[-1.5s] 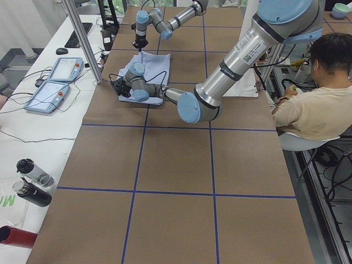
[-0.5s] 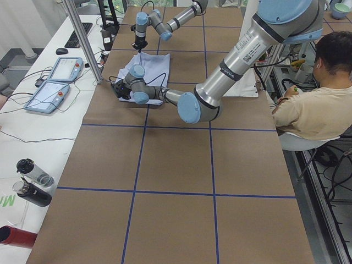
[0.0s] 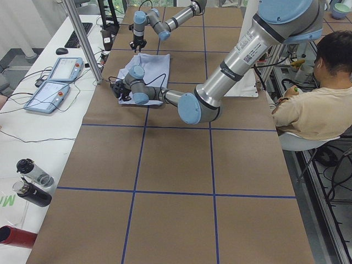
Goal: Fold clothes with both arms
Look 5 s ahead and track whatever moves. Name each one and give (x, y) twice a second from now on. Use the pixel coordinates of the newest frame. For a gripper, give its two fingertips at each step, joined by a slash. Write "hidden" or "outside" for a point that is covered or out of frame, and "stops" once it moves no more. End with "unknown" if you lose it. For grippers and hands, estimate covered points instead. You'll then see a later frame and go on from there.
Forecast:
light blue shirt: (145, 78) (145, 78) (145, 78) (145, 78) (145, 78) (154, 76) (164, 73) (175, 70) (183, 70) stops
robot's left gripper: (120, 99)/(118, 95) (118, 99)/(113, 91) (118, 98)/(114, 90) (118, 98)/(114, 90) (118, 101)/(114, 93) (119, 102)/(114, 94) (119, 96)/(115, 88) (126, 92)/(121, 84) (139, 90)/(134, 82) (161, 89)/(155, 82) (173, 95)/(168, 88)
robot's right gripper: (136, 52)/(140, 51) (146, 52)/(151, 51) (163, 54)/(169, 52) (167, 56)/(173, 55) (169, 57)/(172, 56) (170, 56)/(170, 56) (181, 55)/(181, 55) (209, 53)/(209, 53) (223, 56)/(225, 55) (199, 50)/(208, 46) (181, 46)/(190, 42)

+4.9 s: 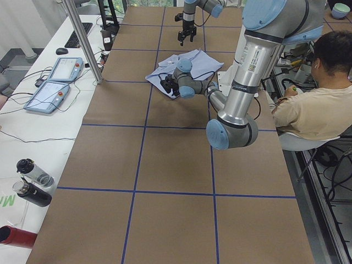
light blue shirt: (184, 71) (184, 71) (184, 71) (184, 71) (177, 76) (169, 80) (165, 82) stops
robot's left gripper: (173, 95)/(167, 88) (177, 97)/(172, 91) (178, 97)/(174, 92) (173, 98)/(172, 96) (155, 97)/(155, 96) (132, 96)/(132, 96) (124, 90)/(124, 90) (117, 98)/(115, 88) (128, 98)/(125, 87) (131, 98)/(128, 87) (131, 98)/(128, 87)
robot's right gripper: (182, 46)/(191, 42) (178, 46)/(187, 43) (178, 47)/(187, 43) (178, 47)/(187, 43) (178, 47)/(187, 43) (177, 47)/(186, 43) (174, 50)/(183, 46) (179, 63)/(187, 59) (191, 71)/(194, 64) (196, 72)/(194, 67) (196, 71)/(195, 69)

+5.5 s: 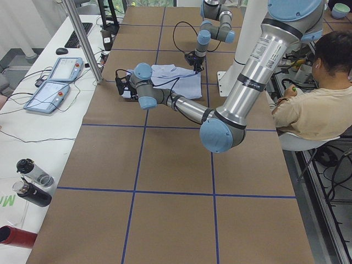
robot's right gripper: (197, 73)/(195, 71) (198, 73)/(196, 72) (199, 74)/(197, 72) (198, 72)/(198, 72) (201, 68)/(201, 67) (203, 69)/(201, 65) (200, 69)/(196, 61) (197, 69)/(193, 60) (194, 64)/(191, 55) (192, 62)/(189, 53) (187, 68)/(184, 60)

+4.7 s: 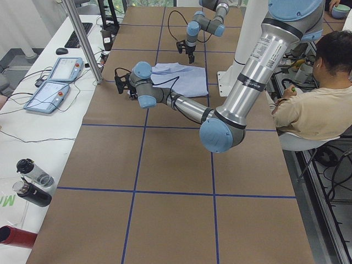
robot's left gripper: (131, 97)/(127, 86) (131, 97)/(127, 86) (131, 97)/(128, 86) (131, 97)/(128, 86) (131, 96)/(128, 85) (132, 93)/(129, 82) (133, 88)/(130, 76) stops
robot's right gripper: (190, 63)/(187, 54) (186, 70)/(182, 61) (180, 68)/(177, 59) (175, 61)/(172, 52) (176, 57)/(173, 49) (175, 56)/(174, 48) (168, 63)/(168, 55) (161, 62)/(161, 54) (165, 57)/(168, 50) (177, 58)/(184, 54) (186, 62)/(195, 58)

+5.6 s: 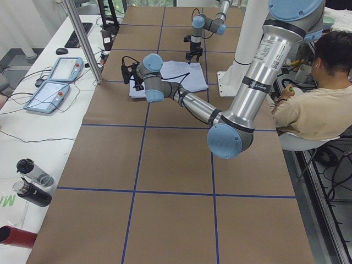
robot's left gripper: (134, 87)/(132, 75) (134, 87)/(132, 75) (134, 86)/(132, 74) (134, 86)/(132, 75) (135, 86)/(132, 74) (152, 83)/(148, 72) (184, 86)/(179, 73) (203, 90)/(197, 80) (212, 94)/(207, 85) (213, 93)/(209, 86) (212, 94)/(209, 89)
robot's right gripper: (190, 64)/(197, 61) (193, 65)/(199, 63) (194, 66)/(199, 64) (196, 65)/(197, 65) (198, 64)/(198, 64) (205, 63)/(205, 63) (208, 64)/(208, 63) stops

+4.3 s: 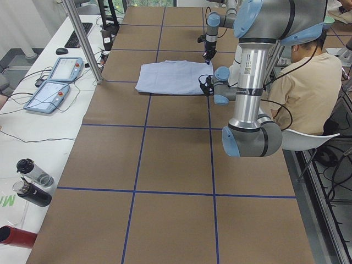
light blue shirt: (175, 78) (175, 78) (175, 78) (173, 77) (169, 77) (165, 76) (163, 77) (160, 77) (157, 77) (155, 76) (153, 75)
robot's left gripper: (213, 94)/(208, 86) (213, 94)/(209, 87) (211, 92)/(210, 90) (211, 90)/(211, 90) (204, 77)/(204, 77) (186, 68)/(186, 68) (171, 69)/(171, 69) (160, 73)/(159, 73) (153, 76)/(153, 76) (148, 79)/(148, 79) (144, 82)/(144, 82)
robot's right gripper: (209, 64)/(209, 64) (209, 64)/(209, 64) (208, 64)/(209, 63) (208, 63)/(208, 63) (200, 57)/(200, 57) (186, 48)/(187, 48) (174, 48)/(174, 48) (165, 50)/(166, 50) (157, 54)/(157, 54) (151, 57)/(151, 57) (148, 59)/(149, 59)

